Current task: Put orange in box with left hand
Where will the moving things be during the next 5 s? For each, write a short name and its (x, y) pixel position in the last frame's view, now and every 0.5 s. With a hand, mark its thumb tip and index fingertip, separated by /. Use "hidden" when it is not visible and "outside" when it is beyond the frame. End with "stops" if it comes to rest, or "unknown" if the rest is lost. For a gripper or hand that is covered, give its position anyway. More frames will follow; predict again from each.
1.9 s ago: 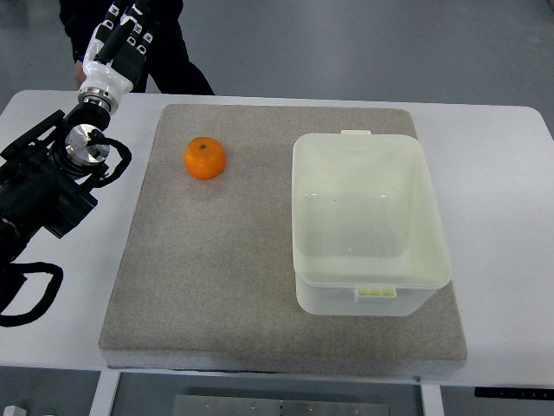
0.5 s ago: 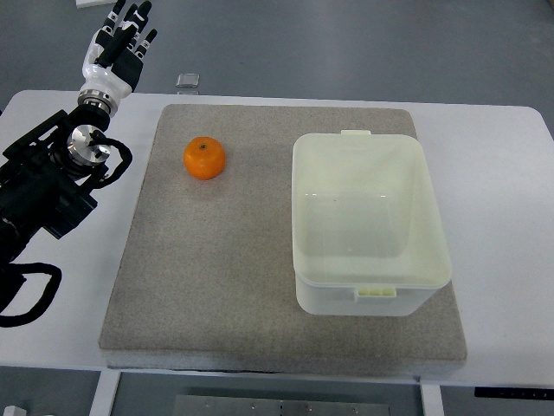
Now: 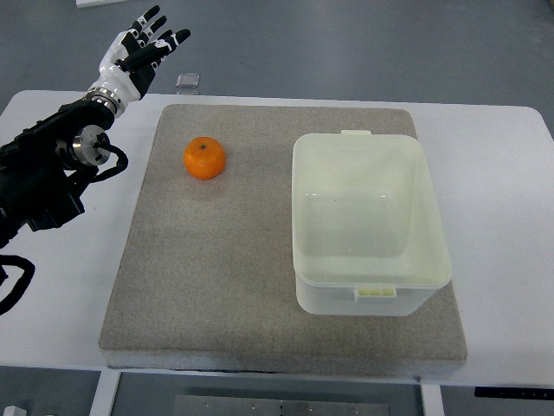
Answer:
orange: (204, 158) (204, 158) (204, 158) (204, 158) (204, 158) (203, 159) (200, 162) (200, 163) (200, 163) (198, 163) (188, 160)
left robot hand: (189, 32)/(158, 7) (225, 92)/(223, 19) (209, 122)/(232, 56) (214, 135)/(244, 74) (186, 167)/(229, 120) (177, 182)/(224, 141) (183, 192)/(232, 154) (186, 188)/(236, 150) (190, 188)/(232, 158) (193, 188)/(223, 165) (185, 187)/(212, 166)

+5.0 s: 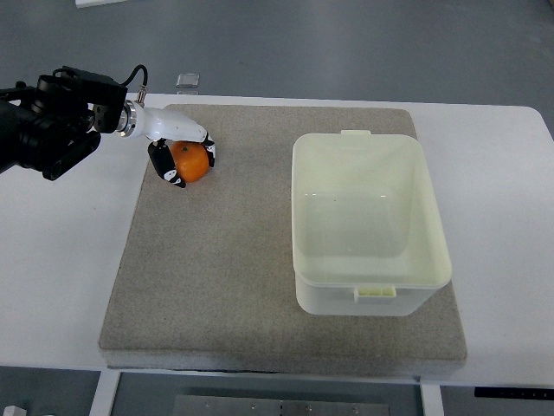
orange: (188, 160) (184, 143) (207, 120) (246, 104) (296, 121) (338, 159) (361, 173) (359, 182) (337, 193) (323, 200) (323, 200)
left robot hand: (184, 187)/(212, 166) (183, 169)/(209, 148) (208, 149)/(234, 124) (245, 136)/(276, 108) (290, 157)/(332, 127) (325, 196)/(375, 172) (345, 210)/(399, 189) (347, 210)/(419, 181) (320, 186)/(397, 145) (275, 132)/(341, 76) (218, 77)/(227, 13)

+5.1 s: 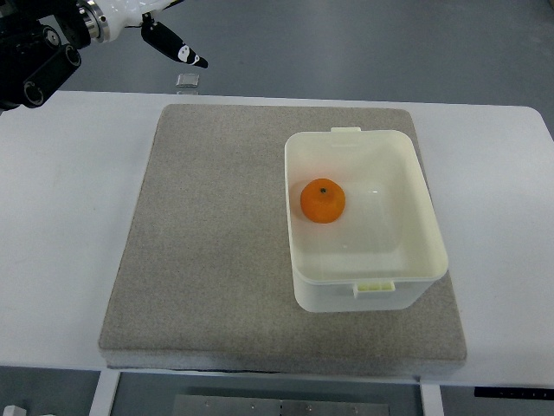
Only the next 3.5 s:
left robot hand: (207, 66)/(204, 0) (211, 85)/(214, 9) (201, 51)/(180, 0) (173, 24)/(143, 0) (154, 12)/(120, 0) (154, 15)/(118, 0) (151, 14)/(115, 0) (147, 12)/(113, 0)

